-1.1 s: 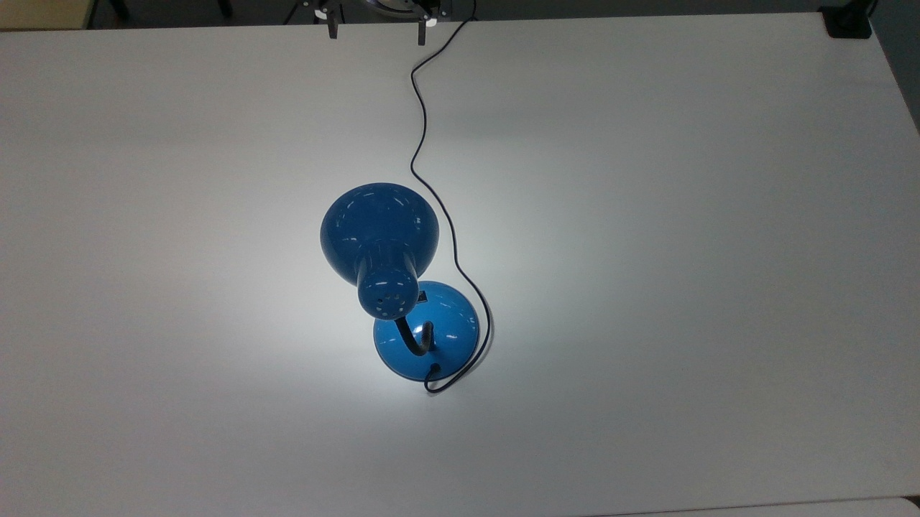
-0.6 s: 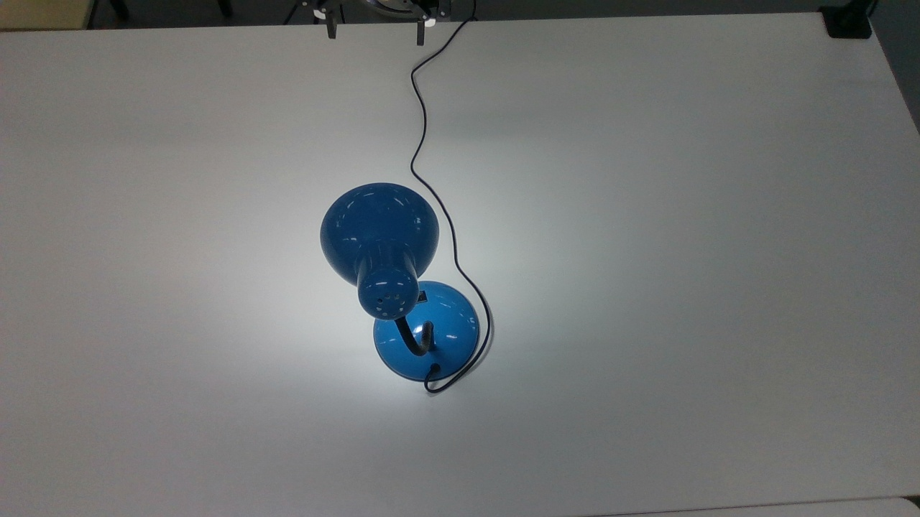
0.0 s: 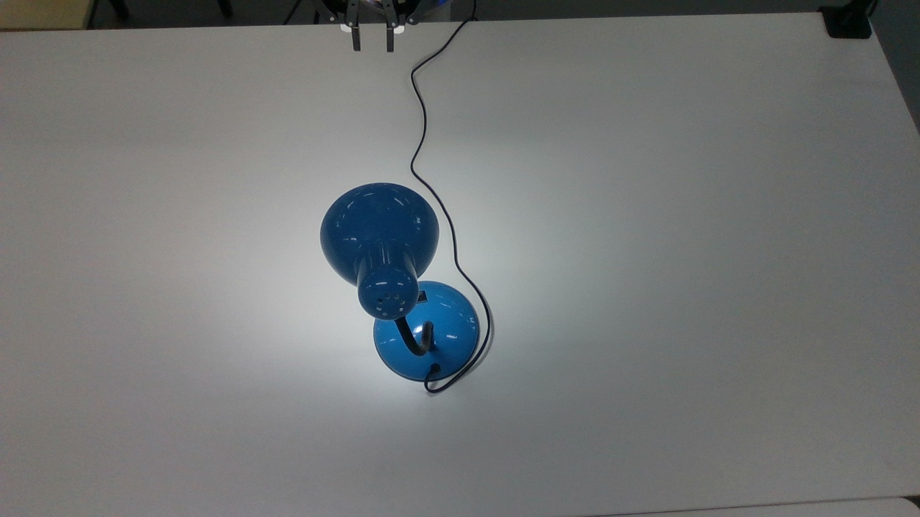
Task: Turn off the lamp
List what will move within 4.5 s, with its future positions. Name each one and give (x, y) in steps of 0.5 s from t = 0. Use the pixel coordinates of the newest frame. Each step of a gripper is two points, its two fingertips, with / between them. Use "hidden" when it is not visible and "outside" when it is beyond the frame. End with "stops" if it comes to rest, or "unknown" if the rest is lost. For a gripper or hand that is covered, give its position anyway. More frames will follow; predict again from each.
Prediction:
black robot gripper: (356, 50)/(390, 50) (373, 70)/(380, 70) (385, 131)/(391, 131) (397, 213)/(403, 213) (406, 266)/(412, 266) (416, 289)/(421, 289) (420, 296)/(425, 296) (420, 298)/(425, 298) (414, 254)/(420, 254) (403, 180)/(410, 180)

